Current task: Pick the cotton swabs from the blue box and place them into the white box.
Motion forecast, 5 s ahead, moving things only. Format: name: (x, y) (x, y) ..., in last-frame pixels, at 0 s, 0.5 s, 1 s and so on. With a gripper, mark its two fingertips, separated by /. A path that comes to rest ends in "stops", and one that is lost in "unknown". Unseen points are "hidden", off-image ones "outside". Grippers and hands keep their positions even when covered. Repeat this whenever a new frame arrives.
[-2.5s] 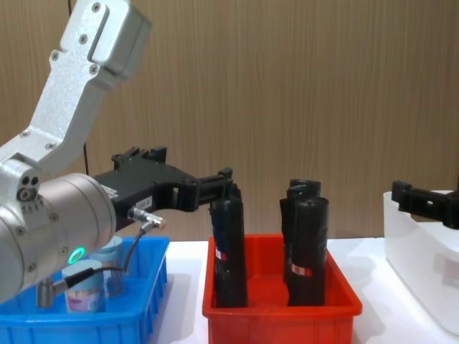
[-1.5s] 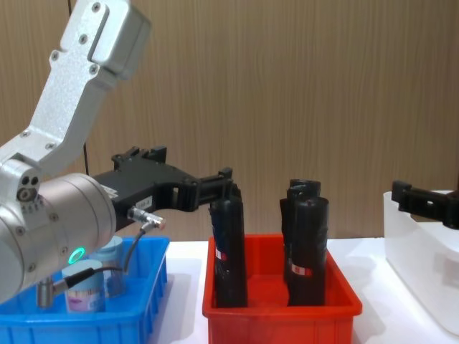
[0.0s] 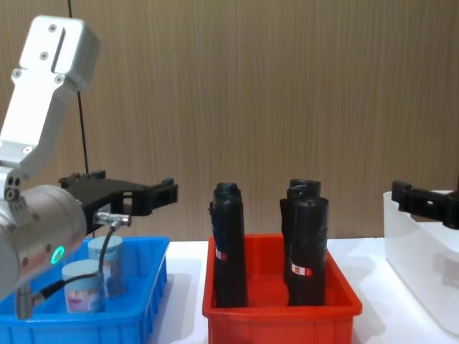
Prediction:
cotton swab jar with light blue lid: (84, 290) (84, 290) (84, 290) (84, 290) (84, 290) (84, 290) (86, 289) (95, 272) (111, 231) (143, 195) (194, 171)
left gripper: (100, 178)/(173, 189) (82, 203)/(150, 210) (63, 228)/(127, 231) (57, 243)/(118, 244) (60, 252)/(118, 254) (61, 265)/(118, 267) (67, 273)/(116, 275) (81, 256)/(119, 260) (97, 212)/(134, 217) (130, 174)/(165, 179) (186, 148)/(217, 151)

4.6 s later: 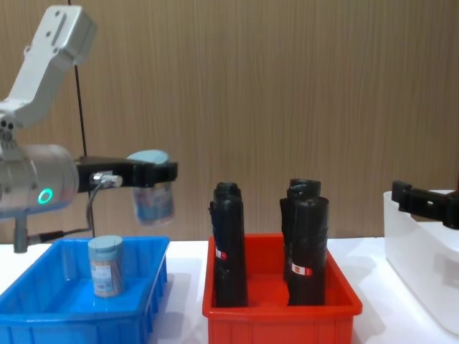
cotton swab jar with light blue lid: (151, 188) (205, 166) (266, 147) (305, 137) (320, 133) (325, 131) stops
left gripper: (138, 167)/(174, 172) (198, 143)/(227, 146) (262, 122)/(289, 123) (298, 110)/(329, 112) (313, 104)/(346, 107) (318, 102)/(351, 105) stops
right gripper: (396, 191)/(458, 181) (396, 191)/(458, 181) (396, 191)/(458, 181) (396, 191)/(458, 181) (396, 191)/(458, 181) (393, 183)/(457, 168) (374, 171)/(437, 150) (340, 183)/(397, 158) (330, 179)/(386, 154) (320, 175)/(375, 150) (312, 171)/(364, 147)

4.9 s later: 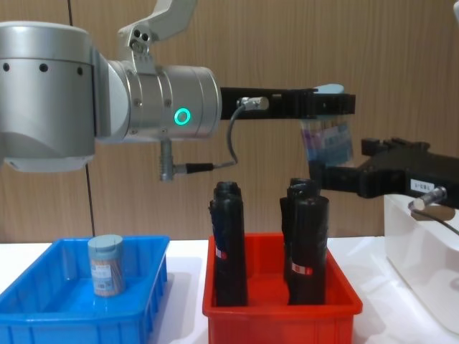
cotton swab jar with light blue lid: (326, 130) (326, 130) (326, 130) (326, 129) (321, 120) (324, 133) (327, 147) (351, 162) (411, 162) (449, 167) hidden
right gripper: (313, 171)/(366, 147) (308, 169)/(359, 148) (303, 168)/(352, 148) (306, 157)/(339, 145) (302, 147)/(335, 135) (305, 159)/(338, 147) (309, 171)/(342, 159) (334, 185)/(367, 174) (394, 184)/(430, 173) (440, 188)/(455, 180) (453, 201)/(458, 198)

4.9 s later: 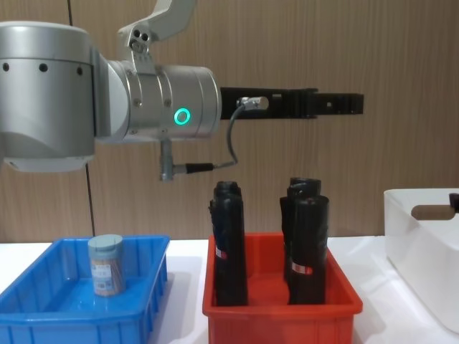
left gripper: (316, 97)/(361, 104) (316, 97)/(361, 104) (316, 97)/(361, 104) (316, 97)/(361, 104) (306, 107)/(350, 113) (246, 134)/(301, 147) (197, 149)/(259, 170) (172, 153)/(237, 176) (162, 155)/(228, 178) stops
right gripper: (453, 201)/(458, 197) (457, 204)/(458, 201) outside outside outside (428, 201)/(458, 195) (416, 199)/(458, 191) (402, 194)/(458, 184) (396, 191)/(458, 181) (396, 191)/(458, 181) (393, 194)/(455, 184)

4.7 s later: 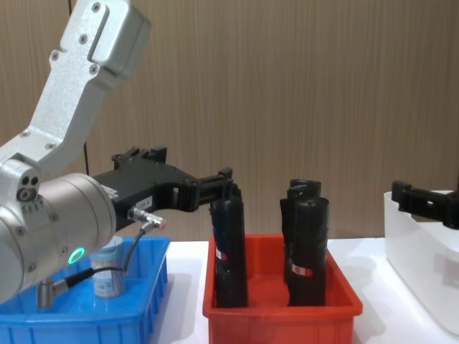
right gripper: (396, 191)/(458, 181) (392, 196)/(453, 185) (388, 200)/(448, 189) (384, 205)/(443, 193) (369, 207)/(419, 197) (355, 209)/(395, 201) (337, 210)/(371, 203) (317, 213)/(349, 205) (304, 215)/(336, 207) (298, 213)/(328, 205) (296, 215)/(317, 207)

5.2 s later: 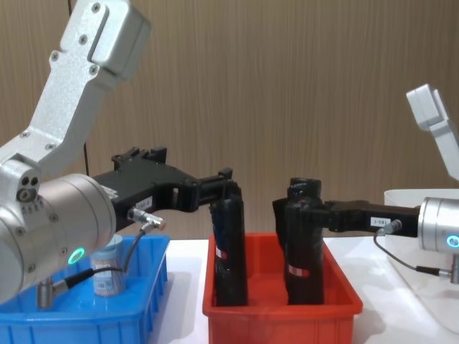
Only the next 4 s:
black garbage bag roll: (303, 255) (295, 252) (310, 224) (325, 195) (371, 173) (422, 157) hidden hidden (457, 242)
right gripper: (296, 216)/(312, 209) (290, 211)/(305, 204) (306, 182)/(321, 174) (322, 153)/(338, 145) (367, 129)/(385, 122) (409, 110)/(428, 105) outside outside outside

